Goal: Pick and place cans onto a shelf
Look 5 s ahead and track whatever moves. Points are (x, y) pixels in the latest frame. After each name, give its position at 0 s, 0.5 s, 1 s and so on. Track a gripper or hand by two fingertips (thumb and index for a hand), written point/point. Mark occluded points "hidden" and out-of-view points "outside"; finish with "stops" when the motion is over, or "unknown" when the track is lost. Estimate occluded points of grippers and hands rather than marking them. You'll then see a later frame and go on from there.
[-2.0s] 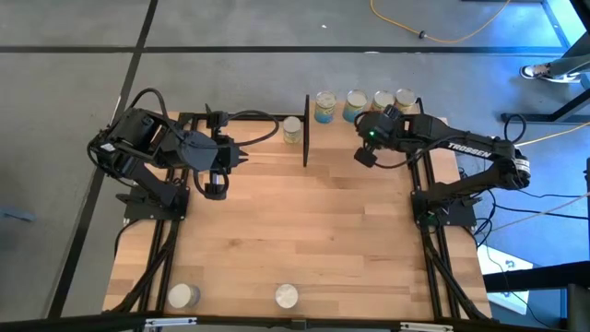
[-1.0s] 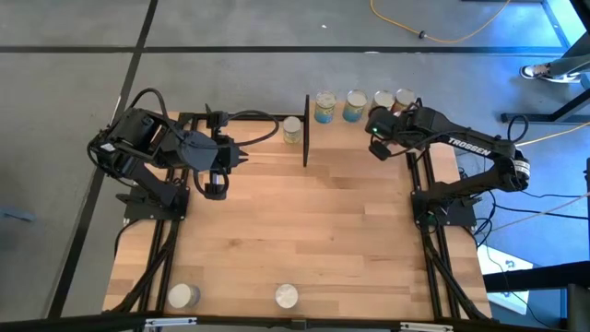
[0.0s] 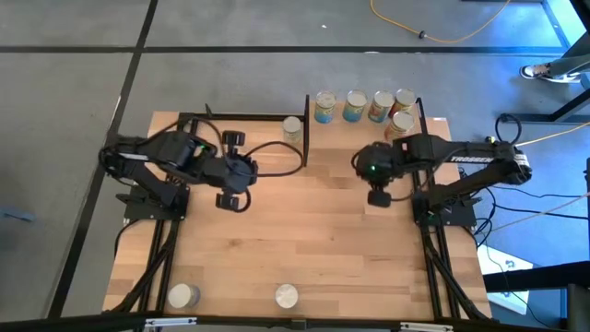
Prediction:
human hand: outside outside outside outside (244, 326)/(240, 320) (255, 319)/(249, 313) (255, 313)/(249, 307) (258, 309)/(253, 303) (258, 310)/(253, 304) (256, 319)/(252, 314) outside
robot's left gripper: (251, 169)/(251, 171) (257, 156)/(257, 158) (276, 145)/(275, 147) (287, 124)/(286, 126) (286, 118)/(286, 121) (290, 131)/(288, 134) (285, 127)/(284, 130) (288, 132)/(286, 135) (287, 130)/(286, 133) (284, 134)/(284, 134) (282, 138)/(282, 138)
robot's right gripper: (366, 180)/(366, 180) (370, 204)/(370, 204) (382, 177)/(382, 177) (392, 171)/(392, 171) stops

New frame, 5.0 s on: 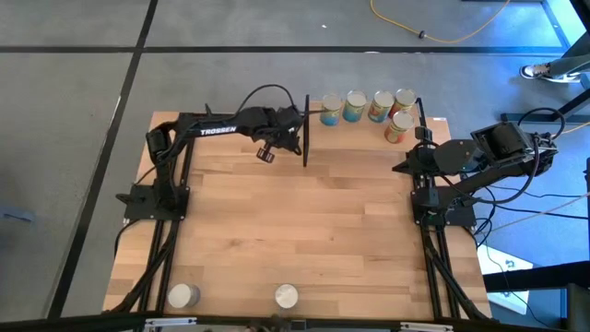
pale yellow labeled can: hidden hidden (300, 134) (327, 135) (325, 129) (320, 133) (324, 130) (321, 133) (322, 132) (324, 137) (324, 157)
robot's left gripper: (282, 138)/(282, 138) (279, 135)/(279, 135) (290, 139)/(290, 139) (315, 140)/(315, 140) (316, 133)/(316, 133) (312, 134)/(312, 134) (313, 135)/(313, 135) (311, 137)/(311, 137) (313, 138)/(313, 138) (316, 138)/(316, 138) (316, 147)/(316, 147)

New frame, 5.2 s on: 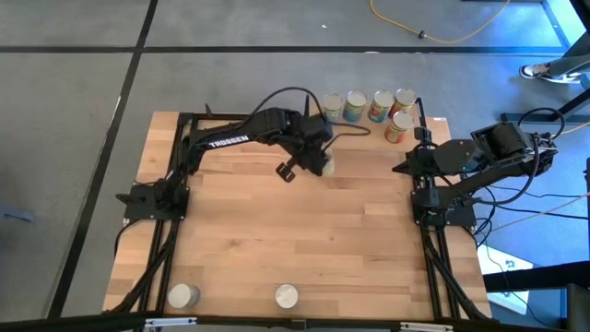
pale yellow labeled can: (324, 164) (323, 188) hidden hidden hidden hidden (326, 202) stops
robot's left gripper: (315, 164)/(315, 164) (315, 196)/(315, 196) (315, 202)/(315, 202) (320, 198)/(320, 198) (321, 203)/(321, 204) (322, 201)/(320, 203) (317, 190)/(316, 193) (300, 174)/(299, 176) (277, 159)/(277, 162) (272, 159)/(272, 161) (272, 159)/(272, 161)
robot's right gripper: (393, 171)/(393, 171) (393, 171)/(393, 171) (393, 175)/(393, 174) (393, 175)/(393, 174) (394, 177)/(393, 176) (394, 177)/(393, 176) (389, 169)/(389, 168) (368, 190)/(368, 189) (348, 202)/(347, 197) (338, 213)/(336, 209) (337, 211)/(335, 207)

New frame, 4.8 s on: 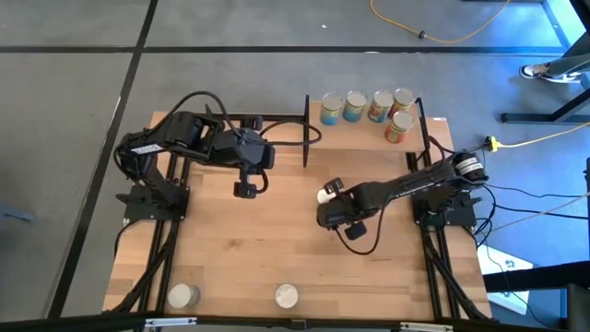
pale yellow labeled can: (326, 202) (326, 202) (326, 202) (327, 201) (329, 195) (334, 186) (347, 163) (361, 140) (368, 128) (370, 124) (370, 123)
robot's right gripper: (337, 211)/(335, 207) (336, 209)/(334, 205) (335, 208)/(334, 204) (334, 208)/(332, 204) (331, 204)/(331, 203) (337, 195)/(337, 195) (349, 170)/(349, 170) (371, 138)/(371, 138) (379, 127)/(379, 127) (374, 125)/(374, 125) (371, 127)/(371, 127)

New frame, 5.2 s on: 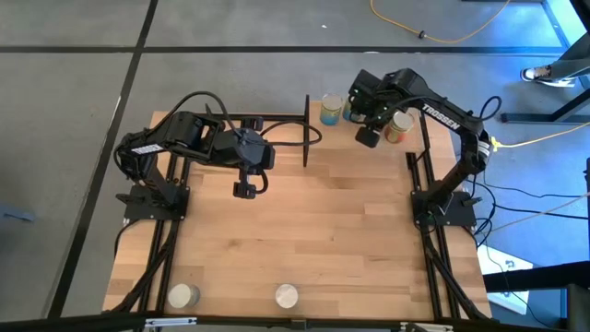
robot's left gripper: (272, 160)/(271, 162) (272, 160)/(271, 162) (271, 160)/(271, 162) (265, 186)/(264, 188) (261, 240)/(260, 242) (274, 259)/(273, 261) (276, 267)/(275, 273) (285, 276)/(285, 282) (284, 280)/(284, 285) (284, 282)/(285, 288) (287, 281)/(287, 281)
robot's right gripper: (371, 127)/(371, 127) (370, 128)/(371, 125) (373, 126)/(375, 123) (369, 139)/(370, 135) (376, 150)/(376, 146) stops

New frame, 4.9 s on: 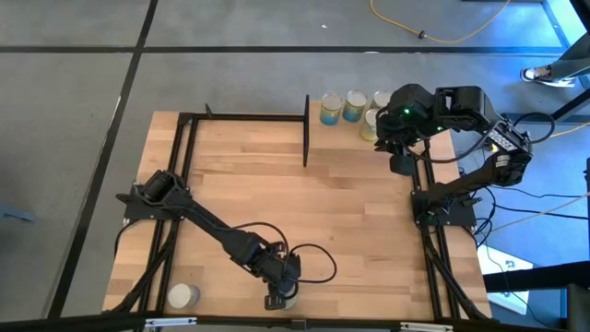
plain silver can: (288, 296) (298, 273) (315, 217) (332, 157) (330, 140) (325, 170) (325, 212) (324, 211) (323, 216) stops
robot's left gripper: (287, 281)/(287, 281) (299, 263)/(299, 263) (315, 204)/(315, 204) (329, 140)/(329, 140) (323, 121)/(323, 121) (323, 161)/(323, 161) (329, 200)/(329, 200) (329, 200)/(329, 201) (331, 196)/(330, 199) (291, 200)/(290, 203) (275, 218)/(275, 221)
robot's right gripper: (375, 151)/(375, 147) (375, 151)/(375, 147) (383, 149)/(383, 145) (392, 147)/(391, 143) (391, 147)/(391, 143) (391, 147)/(391, 143) (391, 147)/(391, 143) (391, 147)/(391, 143) (391, 147)/(391, 143) (390, 155)/(389, 151) (374, 184)/(372, 180)

